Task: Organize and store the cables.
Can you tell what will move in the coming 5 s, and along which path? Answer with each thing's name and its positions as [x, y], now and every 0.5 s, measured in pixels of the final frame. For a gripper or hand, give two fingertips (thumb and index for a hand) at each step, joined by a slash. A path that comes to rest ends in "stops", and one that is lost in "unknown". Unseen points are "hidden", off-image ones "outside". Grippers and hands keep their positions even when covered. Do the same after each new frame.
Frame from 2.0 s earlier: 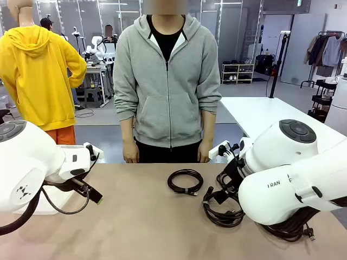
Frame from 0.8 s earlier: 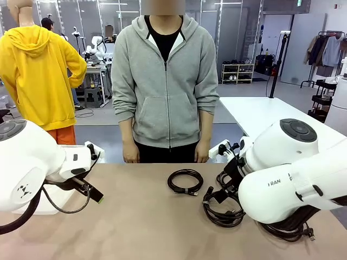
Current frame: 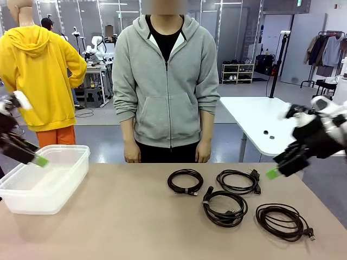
coiled black power cable: [239, 182] [239, 182] [239, 182] [239, 182] [239, 182] [238, 177] [225, 157] [208, 138] [198, 123] [217, 118] [234, 115]
hand on the left: [140, 161]/[137, 164] [141, 161]/[138, 165] [145, 161]/[143, 165] [151, 160]/[149, 164] [157, 154]/[155, 160] [159, 151]/[157, 157] [168, 154]/[165, 160] [187, 136]/[185, 142] [209, 117]/[206, 124] [230, 111]/[227, 118] [251, 117]/[251, 121]
hand on the right: [196, 160]/[200, 164] [197, 160]/[201, 164] [202, 160]/[205, 164] [205, 157]/[207, 162] [247, 167]/[264, 172] [249, 174]/[259, 179] [228, 149]/[235, 155] [213, 127]/[217, 134] [206, 110]/[209, 118] [224, 105]/[226, 113] [236, 101]/[238, 108]
robot's left gripper: [43, 163]/[35, 150] outside outside stops
robot's right gripper: [279, 162]/[272, 175] [333, 158]/[330, 165] outside/[344, 168] stops

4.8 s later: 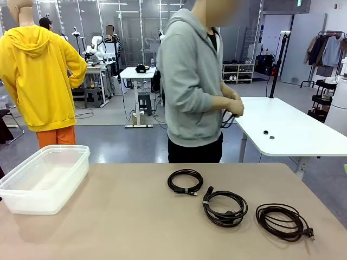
coiled black power cable: [228, 115] [243, 115] [254, 108] [249, 110] [244, 112] [228, 115] [204, 117] [180, 119] [186, 113] [198, 109] [204, 105]
small grey velcro strap: [266, 132] [266, 132] [260, 133] hidden hidden hidden hidden [176, 98] [180, 94] [196, 95] [203, 96]
hand on the left: [242, 108]/[240, 115] [264, 129]/[267, 129] [259, 132]/[262, 133] [252, 118]/[254, 120] [245, 103]/[245, 108] [226, 102]/[224, 107] [201, 101]/[200, 106] [177, 98]/[176, 103] [183, 96]/[184, 100] [196, 96]/[196, 102] [203, 94]/[202, 100]
hand on the right: [234, 101]/[237, 110] [238, 100]/[241, 106] [252, 97]/[250, 105] [249, 98]/[246, 106] [246, 98]/[243, 107] [229, 99]/[227, 108] [207, 100]/[206, 109] [183, 101]/[185, 109] [191, 96]/[193, 105] [200, 92]/[203, 99] [205, 89]/[209, 94]
robot's right gripper: outside/[345, 168] outside/[345, 168] outside/[345, 168] [343, 163]/[339, 167] [288, 159]/[267, 157] [247, 174]/[223, 170] [234, 190]/[208, 188] [226, 198]/[201, 199] [220, 204]/[197, 205] [215, 207]/[201, 208] [213, 210]/[208, 210]

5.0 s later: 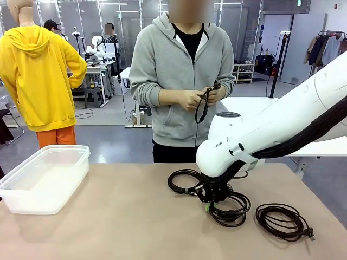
thick coiled black cable with grey strap: [229, 209] [229, 209] [214, 204] [199, 199] [184, 194] [155, 209] [149, 215] stops
robot's left gripper: outside outside outside outside outside outside outside outside outside [62, 151]/[42, 153] [123, 180]/[95, 182]
robot's right gripper: [213, 210]/[208, 210] [213, 210]/[208, 210] [213, 207]/[209, 207] [212, 187]/[207, 187] [165, 191]/[160, 192] [135, 208]/[130, 209] [139, 211]/[116, 212] [139, 195]/[116, 193] [175, 182]/[150, 182] [239, 177]/[219, 178] [286, 165]/[278, 169]

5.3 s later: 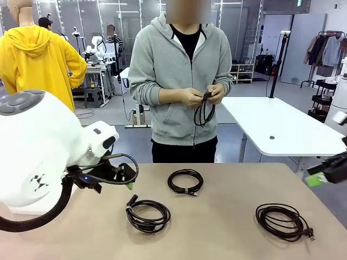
thick coiled black cable with grey strap: [148, 216] [148, 216] [148, 216] [148, 216] [148, 216] [148, 216] [147, 216] [147, 216] [149, 208] [148, 179] [147, 178]
hand on the left: [204, 95]/[202, 100] [207, 95]/[204, 100] [208, 96]/[207, 98] [206, 96]/[209, 96] [207, 95]/[208, 101] [206, 95]/[207, 101] [205, 95]/[207, 100] [206, 95]/[206, 100] [208, 96]/[206, 101] [210, 96]/[207, 101] [212, 96]/[208, 100]
hand on the right: [209, 87]/[211, 95] [211, 91]/[212, 98] [213, 93]/[211, 101] [214, 92]/[208, 101] [214, 93]/[209, 101] [210, 93]/[208, 99] [209, 93]/[208, 99] [209, 92]/[209, 98] [208, 91]/[210, 96] stops
robot's left gripper: [130, 185]/[102, 188] [137, 185]/[108, 186] [134, 188]/[105, 189] [133, 197]/[105, 197] [137, 204]/[109, 206] [139, 208]/[112, 212] [129, 216]/[122, 217] [132, 216]/[126, 216] [134, 209]/[130, 209] [131, 169]/[125, 169] [132, 170]/[126, 170]
robot's right gripper: [311, 175]/[311, 183] [324, 178]/[327, 190] stops

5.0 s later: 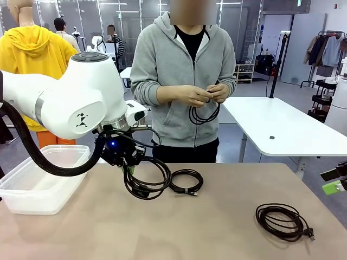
thick coiled black cable with grey strap: [147, 178] [134, 172] [82, 153] [43, 147] [34, 160] [41, 173] [48, 183] stops
small grey velcro strap: [210, 96] [209, 97] [210, 100] [211, 101] [211, 101] [210, 101] [209, 101] [208, 101] [209, 101] [210, 105] [213, 108]
hand on the left: [212, 96]/[208, 100] [209, 99]/[208, 104] [207, 102]/[209, 103] [206, 102]/[211, 99] [207, 101]/[210, 97] [207, 101]/[210, 98] [207, 99]/[210, 98] [208, 101]/[209, 105] [209, 100]/[208, 105] [209, 102]/[210, 109] [212, 106]/[213, 110]
hand on the right: [208, 89]/[211, 95] [208, 93]/[209, 97] [211, 94]/[212, 100] [214, 96]/[214, 102] [216, 98]/[216, 105] [215, 98]/[215, 105] [210, 98]/[210, 104] [207, 97]/[209, 102] [209, 97]/[210, 101] [213, 101]/[214, 107] [216, 102]/[217, 109]
robot's left gripper: [132, 170]/[126, 170] [121, 165]/[116, 165] [72, 141]/[67, 141] [23, 141]/[19, 141] [21, 158]/[17, 158] [32, 170]/[28, 171] [43, 175]/[22, 176] [44, 171]/[22, 172] stops

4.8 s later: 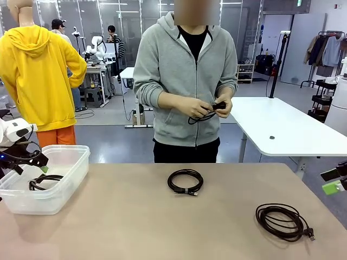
coiled black power cable: [205, 113] [208, 113] [213, 112] [224, 115] [232, 116] [230, 122] [221, 133] [220, 145] [223, 188] [217, 214] [215, 218]
small grey velcro strap: [211, 108] [215, 107] [220, 106] [229, 114] [235, 115] [234, 124] [226, 138] [221, 151] [228, 201] [229, 225] [228, 228]
hand on the left: [211, 106]/[212, 110] [214, 106]/[215, 110] [219, 106]/[219, 110] [222, 110]/[221, 117] [227, 109]/[225, 117] [225, 116]/[224, 125] [219, 130]/[218, 139] [191, 145]/[190, 152] [141, 155]/[139, 161] [138, 159]/[135, 165] [144, 162]/[139, 167]
hand on the right: [216, 101]/[216, 110] [218, 103]/[219, 109] [225, 100]/[224, 108] [227, 109]/[232, 116] [235, 112]/[239, 119] [235, 119]/[239, 126] [229, 130]/[235, 135] [231, 137]/[228, 141] [233, 174]/[239, 177] [226, 192]/[236, 198] [230, 153]/[237, 159]
robot's left gripper: [45, 171]/[22, 172] [45, 170]/[23, 171] [37, 149]/[16, 150] [9, 144]/[1, 140] outside outside stops
robot's right gripper: [323, 179]/[324, 190] [323, 179]/[324, 190] [323, 179]/[324, 190] [323, 179]/[324, 190] [323, 179]/[324, 190] [323, 179]/[324, 190] [323, 179]/[324, 190] [323, 179]/[324, 190] [322, 178]/[324, 190] [305, 172]/[306, 185] [271, 196]/[276, 214]

